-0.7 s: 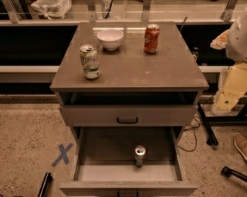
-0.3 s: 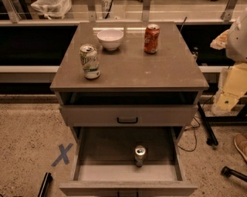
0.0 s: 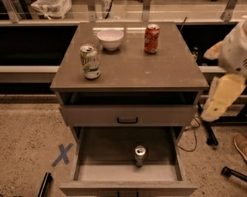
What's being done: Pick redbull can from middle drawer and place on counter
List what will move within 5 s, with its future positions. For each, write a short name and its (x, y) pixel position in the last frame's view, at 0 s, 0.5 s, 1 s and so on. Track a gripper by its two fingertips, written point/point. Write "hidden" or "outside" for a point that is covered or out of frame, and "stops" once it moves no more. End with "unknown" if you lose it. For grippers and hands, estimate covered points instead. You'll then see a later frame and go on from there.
robot gripper with yellow fingers: (205, 118)/(205, 56) (171, 152)/(176, 86) (155, 167)/(163, 101) (151, 176)/(161, 113) (153, 186)/(165, 131) (154, 192)/(167, 143) (149, 188)/(161, 142) (145, 181)/(156, 140) (142, 177)/(154, 140) (139, 171)/(151, 140) (134, 157)/(142, 141)

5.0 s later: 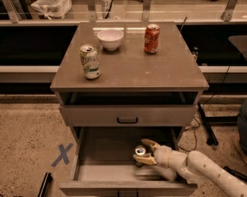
silver and blue Red Bull can: (140, 156) (140, 156) (146, 156) (158, 151) (174, 137) (183, 126) (192, 116) (201, 102) (204, 82) (199, 67) (184, 60)
robot gripper with yellow fingers: (134, 157)/(142, 141) (134, 155)/(139, 144) (141, 155)/(145, 144) (153, 151)/(156, 139) (168, 139)/(172, 124) (179, 128)/(181, 112) (190, 117)/(190, 101) (200, 101)/(198, 85) (203, 76)/(200, 62) (197, 58)/(195, 45) (180, 49)/(181, 38)

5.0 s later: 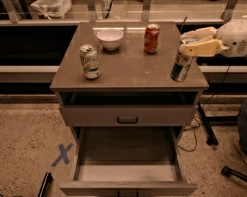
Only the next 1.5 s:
silver and blue Red Bull can: (184, 60) (178, 60) (172, 60) (168, 60)
robot gripper with yellow fingers: (180, 49)/(181, 38) (173, 49)/(175, 39) (167, 50)/(169, 41) (162, 50)/(165, 42)

